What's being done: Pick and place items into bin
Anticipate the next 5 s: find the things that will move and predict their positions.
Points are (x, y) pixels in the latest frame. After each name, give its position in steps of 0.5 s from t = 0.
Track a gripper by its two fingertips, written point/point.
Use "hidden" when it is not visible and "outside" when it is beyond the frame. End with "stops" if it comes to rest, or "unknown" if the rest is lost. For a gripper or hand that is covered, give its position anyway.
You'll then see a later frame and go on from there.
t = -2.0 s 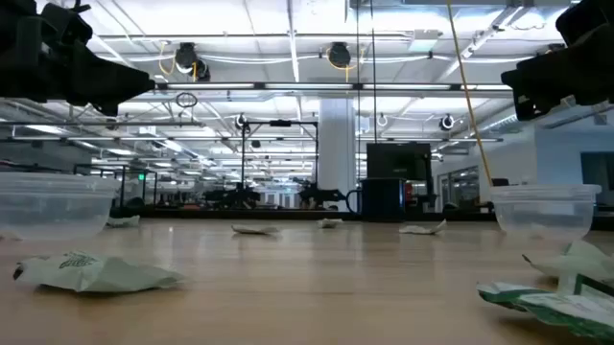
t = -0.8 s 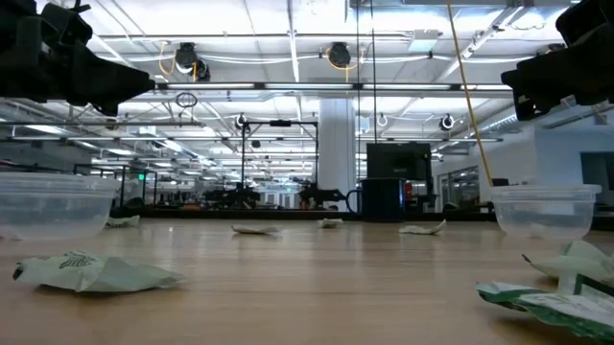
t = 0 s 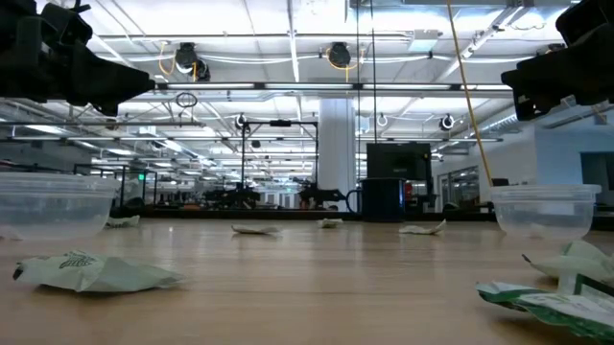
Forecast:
robot's left gripper: (155, 80)/(148, 74) (155, 80)/(148, 74) (155, 80)/(148, 74) (155, 80)/(148, 74) (155, 80)/(148, 74) (146, 24)/(139, 13) (159, 76)/(159, 67) (158, 126)/(162, 119) (163, 171)/(171, 170) (145, 205)/(153, 208) (132, 213)/(140, 218)
robot's right gripper: (521, 102)/(509, 108) (521, 102)/(509, 108) (521, 102)/(509, 108) (521, 102)/(509, 108) (521, 102)/(509, 108) (521, 102)/(509, 108) (521, 100)/(508, 106) (514, 78)/(502, 85) (506, 94)/(497, 100) (508, 108)/(498, 113) (508, 109)/(499, 114)

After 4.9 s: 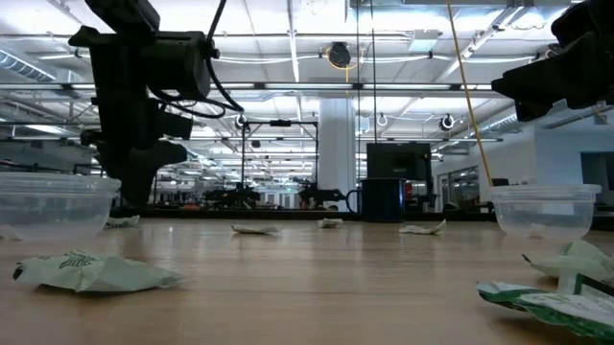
pale green tea packet: (121, 221) (117, 221) (110, 222) (109, 221) (107, 220) (99, 215) (67, 198) (35, 181) (35, 191) (40, 200) (41, 202)
robot's left gripper: (136, 206)/(143, 211) (129, 226)/(132, 229) (152, 166)/(153, 166) (108, 192)/(115, 198) (101, 218)/(109, 224) (118, 220)/(118, 221) (154, 128)/(154, 128) (47, 170)/(49, 170) (48, 197)/(51, 198) (52, 198)/(55, 199) (53, 198)/(56, 199)

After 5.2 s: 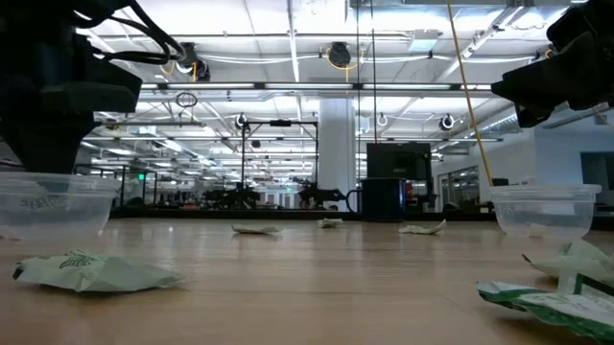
pale green tea packet: (41, 202) (48, 225) stops
pale green tea packet: (422, 229) (422, 229) (422, 229) (422, 229) (422, 229) (420, 229) (415, 228) (457, 185) (502, 174) (528, 202) (532, 218)
robot's left gripper: (55, 198)/(59, 199) (67, 193)/(79, 195) (189, 93)/(198, 88) (256, 60)/(265, 55) (266, 61)/(274, 56) (266, 61)/(274, 57) (266, 62)/(274, 57) (267, 61)/(275, 57) (269, 60)/(277, 55) (269, 60)/(277, 55) (273, 65)/(281, 60)
robot's right gripper: (508, 111)/(499, 117) (510, 108)/(500, 113) (492, 60)/(479, 67) (428, 119)/(423, 118) (398, 200)/(397, 197) (416, 236)/(412, 232) (414, 246)/(413, 243) (425, 170)/(425, 170) (529, 185)/(529, 185) (538, 222)/(537, 222) (520, 204)/(517, 207)

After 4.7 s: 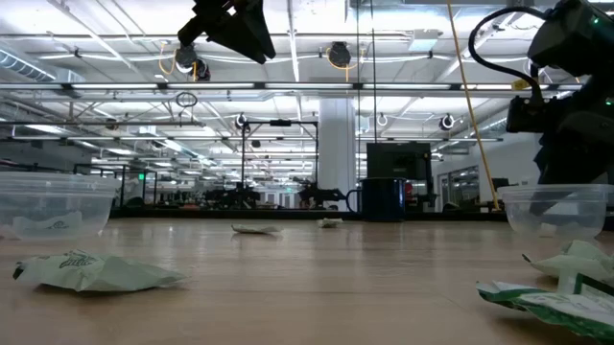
pale green tea packet: (539, 213) (527, 221) (518, 228) stops
pale green tea packet: (329, 223) (329, 223) (329, 223) (328, 223) (327, 223) (310, 185) (280, 121) (95, 122) (59, 176) (59, 196) (59, 207)
small clear plastic tub: (556, 212) (539, 211) (525, 211) stops
robot's left gripper: (269, 60)/(277, 55) (295, 92)/(303, 88) (339, 164)/(348, 164) (336, 210)/(343, 212) (333, 223)/(338, 224) (333, 221)/(333, 221) (282, 109)/(282, 109) (68, 112)/(68, 112) (60, 166)/(60, 166) (79, 190)/(81, 190) (67, 191)/(76, 193)
robot's right gripper: (535, 220)/(534, 220) (497, 162)/(492, 169) (496, 76)/(486, 90) (496, 75)/(486, 88) (496, 75)/(486, 88) (496, 75)/(486, 88) (497, 78)/(487, 91) (498, 80)/(487, 92) (503, 105)/(492, 116) (498, 94)/(487, 106) (499, 95)/(487, 105)

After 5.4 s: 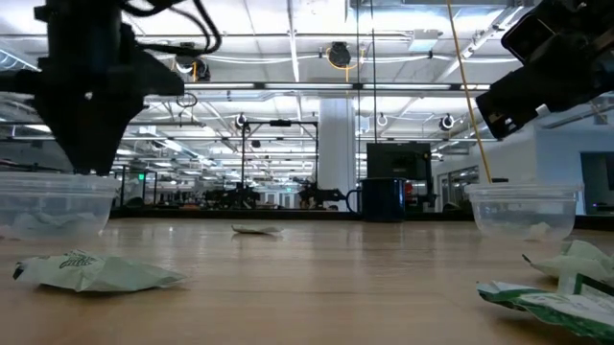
pale green tea packet: (256, 230) (256, 230) (256, 230) (254, 229) (249, 228) (245, 204) (189, 154) (101, 142) (84, 171) (66, 199) (57, 211)
robot's left gripper: (84, 176)/(101, 178) (218, 127)/(234, 120) (266, 167)/(279, 164) (280, 225)/(293, 225) (262, 225)/(274, 228) (264, 228)/(265, 228) (200, 139)/(200, 139) (95, 134)/(95, 134) (64, 182)/(64, 182) (64, 211)/(74, 213) (55, 174)/(71, 178)
robot's right gripper: (489, 99)/(479, 109) (487, 100)/(476, 109) (486, 99)/(476, 108) (487, 104)/(477, 113) (488, 104)/(477, 113) (487, 103)/(476, 112) (487, 103)/(477, 112) (486, 101)/(476, 110) (487, 104)/(476, 112) (487, 101)/(475, 106) (510, 54)/(494, 61)

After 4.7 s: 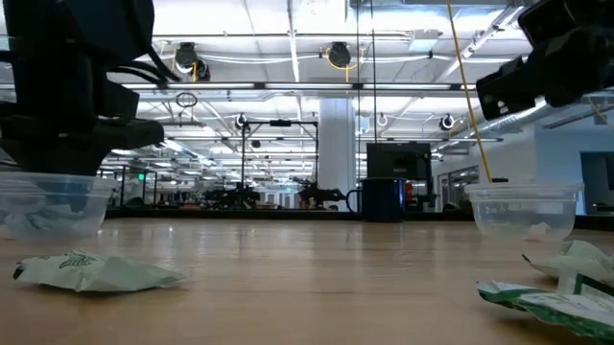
pale green tea packet: hidden hidden hidden hidden hidden hidden (525, 111) (518, 163) (512, 209) (515, 222) (518, 225)
robot's left gripper: (60, 208)/(76, 211) (100, 137)/(115, 139) (170, 102)/(184, 101) (180, 97)/(193, 95) (182, 97)/(195, 95) (186, 100)/(199, 99) (186, 100)/(199, 99) (187, 101)/(200, 100) (190, 99)/(202, 98) (190, 99)/(202, 98) (224, 96)/(233, 92)
robot's right gripper: (498, 91)/(484, 97) (541, 87)/(522, 95) outside outside outside outside outside (517, 171)/(517, 171) (518, 213)/(517, 213) (498, 165)/(492, 170) (519, 92)/(501, 101)

